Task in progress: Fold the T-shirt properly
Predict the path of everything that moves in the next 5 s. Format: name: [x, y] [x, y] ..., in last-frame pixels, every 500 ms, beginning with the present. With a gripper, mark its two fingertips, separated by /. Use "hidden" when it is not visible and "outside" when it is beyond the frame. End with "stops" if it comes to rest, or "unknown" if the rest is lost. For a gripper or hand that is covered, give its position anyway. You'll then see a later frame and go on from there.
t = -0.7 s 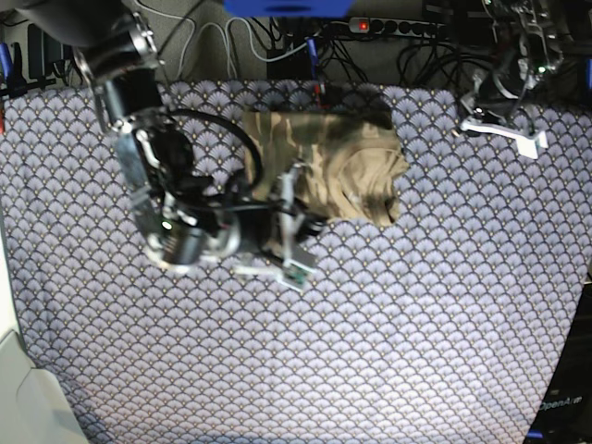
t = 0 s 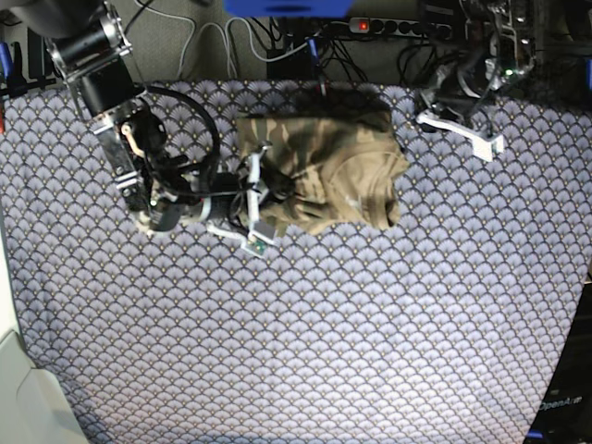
camouflage T-shirt: [320, 171] [310, 185] [301, 198] [295, 209] [295, 209] [295, 209] [305, 204] stops
robot's left gripper: [421, 130]/[421, 130] [391, 117]/[391, 117] [359, 164]/[359, 164] [368, 230]/[368, 230] [414, 196]/[414, 196] [381, 207]/[381, 207] [336, 254]/[336, 254] [361, 245]/[361, 246] [435, 148]/[435, 148] [399, 17]/[398, 17] outside
robot's right gripper: [289, 187]/[286, 191] [249, 221]/[245, 227] [229, 189]/[225, 195] [255, 130]/[251, 135] [220, 152]/[216, 157] [196, 221]/[192, 226] [264, 152]/[260, 158] [212, 160]/[208, 165] [99, 122]/[94, 127] [88, 35]/[83, 38] outside

